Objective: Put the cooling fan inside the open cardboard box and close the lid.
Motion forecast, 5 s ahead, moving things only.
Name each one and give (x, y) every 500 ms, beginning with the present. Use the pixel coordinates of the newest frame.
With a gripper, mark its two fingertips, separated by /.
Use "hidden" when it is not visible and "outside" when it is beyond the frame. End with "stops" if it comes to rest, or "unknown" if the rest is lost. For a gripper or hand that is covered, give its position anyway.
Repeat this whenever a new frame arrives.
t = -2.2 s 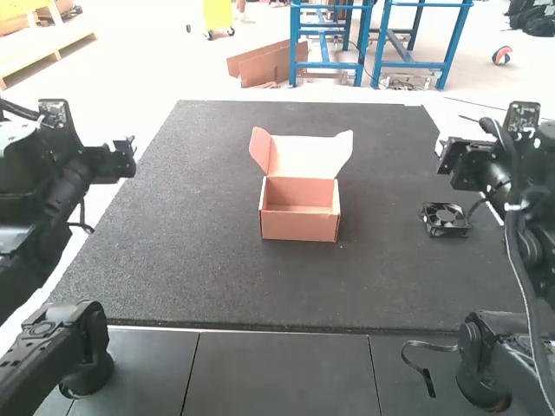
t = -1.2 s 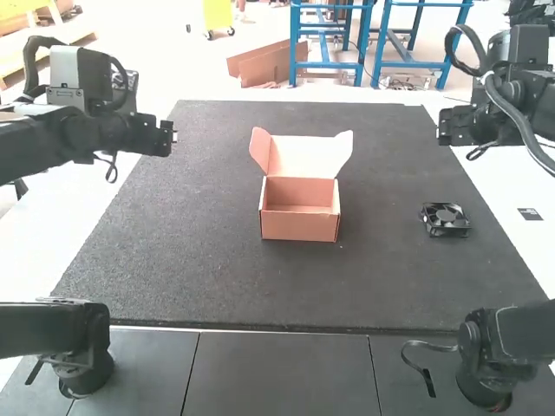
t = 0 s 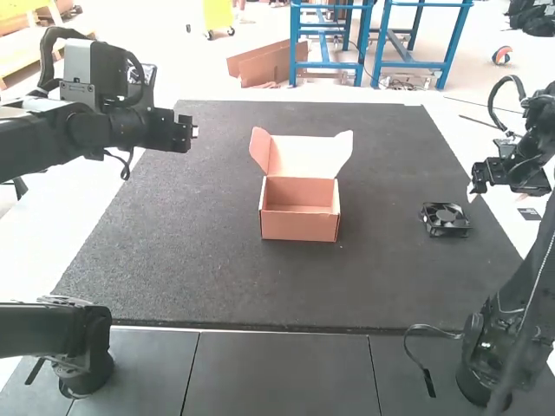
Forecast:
black cooling fan: (446, 219) (446, 219) (446, 219) (446, 219) (448, 217) (453, 206) (464, 163) (396, 107) (361, 133) (326, 159) (303, 181)
robot's left gripper: (148, 126)/(193, 130) (153, 127)/(196, 129) (155, 129)/(199, 131) (155, 130)/(198, 131) (155, 127)/(198, 129) (153, 122)/(197, 124) (150, 142)/(194, 145) (136, 139)/(183, 142) (129, 148)/(177, 151) stops
robot's right gripper: (472, 198)/(511, 198) (467, 208)/(502, 210) (463, 211)/(496, 216) (460, 212)/(493, 217) (469, 218)/(474, 219) (469, 214)/(469, 214) (487, 162)/(487, 162) (416, 111)/(416, 111) (346, 138)/(346, 138) (327, 163)/(327, 163) (322, 181)/(322, 181)

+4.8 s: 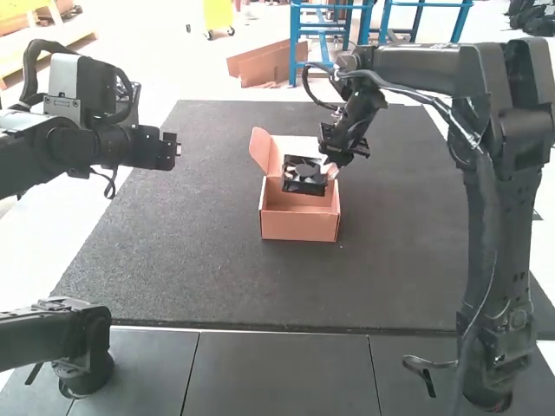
black cooling fan: (304, 175) (300, 191) (294, 207) (292, 214) stops
robot's left gripper: (127, 145)/(175, 148) (128, 145)/(175, 148) (128, 145)/(175, 148) (140, 132)/(186, 135) (172, 132)/(212, 133) (192, 132)/(227, 133) (219, 138)/(252, 138) (233, 141)/(265, 142) stops
robot's right gripper: (324, 174)/(324, 174) (318, 190)/(318, 190) (317, 195)/(321, 196) (303, 141)/(333, 152) (348, 109)/(381, 113) (342, 123)/(373, 130) (332, 118)/(360, 129) (333, 126)/(353, 135) (338, 132)/(347, 136) (344, 132)/(346, 133) (347, 132)/(347, 132)

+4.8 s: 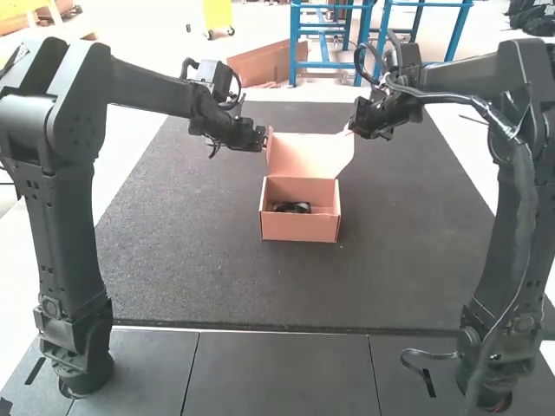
cardboard box with hinged lid: (304, 187) (304, 188) (304, 188) (303, 187) (303, 186) (303, 186) (302, 187) (302, 191) (301, 197) stops
robot's left gripper: (232, 144)/(264, 146) (235, 141)/(267, 143) (238, 137)/(270, 139) (236, 133)/(269, 135) (236, 137)/(269, 138) (240, 143)/(273, 145) (238, 148)/(271, 150) (236, 151)/(269, 153) (227, 157)/(262, 159) (222, 133)/(258, 136) (255, 124)/(291, 128)
robot's right gripper: (346, 131)/(346, 132) (346, 133)/(346, 133) (344, 133)/(344, 133) (343, 139)/(343, 139) (339, 143)/(339, 143) (341, 150)/(341, 150) (341, 156)/(341, 156) (340, 177)/(340, 177) (341, 192)/(341, 192) (323, 193)/(357, 196) (355, 143)/(391, 150)

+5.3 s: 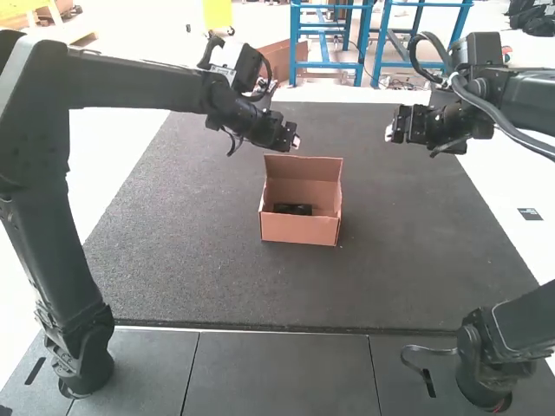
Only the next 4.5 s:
cardboard box with hinged lid: (301, 200) (300, 209) stops
robot's left gripper: (260, 136)/(295, 142) (256, 165)/(290, 174) (254, 188)/(286, 200) (212, 53)/(254, 56) (166, 76)/(214, 80) (126, 116)/(176, 117) (124, 152)/(172, 154) (127, 188)/(173, 189) (120, 193)/(166, 190) (115, 197)/(162, 193)
robot's right gripper: (388, 138)/(428, 142) (397, 143)/(436, 148) (392, 149)/(430, 155) (391, 118)/(429, 123) (394, 132)/(433, 135) (415, 142)/(461, 139) (423, 163)/(472, 159) (422, 187)/(471, 184) (417, 203)/(464, 200) (418, 203)/(465, 200)

